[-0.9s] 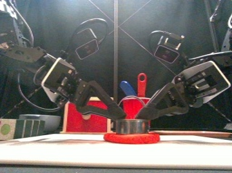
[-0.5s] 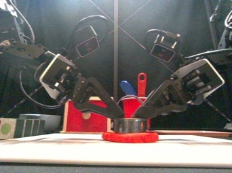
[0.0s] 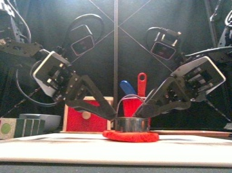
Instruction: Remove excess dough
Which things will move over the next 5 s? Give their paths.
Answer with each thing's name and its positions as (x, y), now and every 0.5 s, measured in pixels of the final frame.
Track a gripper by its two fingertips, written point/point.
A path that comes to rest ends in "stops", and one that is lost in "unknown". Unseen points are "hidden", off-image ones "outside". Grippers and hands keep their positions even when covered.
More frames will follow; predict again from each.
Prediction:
metal cookie cutter with handle: (132, 121) (132, 122) (132, 122) (132, 122) (132, 122) (132, 122) (132, 122) (130, 122) (129, 122) (129, 118) (126, 104)
robot's left gripper: (104, 111)/(102, 109) (108, 99)/(106, 94) (110, 85)/(108, 79) (118, 95)/(116, 88) (126, 98)/(125, 91) (123, 104)/(121, 98) (130, 108)/(130, 103) (130, 109)/(129, 105) (130, 108)/(130, 104) (130, 107)/(129, 104) (133, 85)/(132, 81)
robot's right gripper: (148, 110)/(140, 114) (141, 101)/(134, 106) (144, 89)/(135, 96) (163, 96)/(151, 103) (161, 110)/(159, 111) (154, 112)/(153, 112) (153, 121)/(152, 121) (154, 126)/(153, 126) (154, 127)/(153, 127) stops

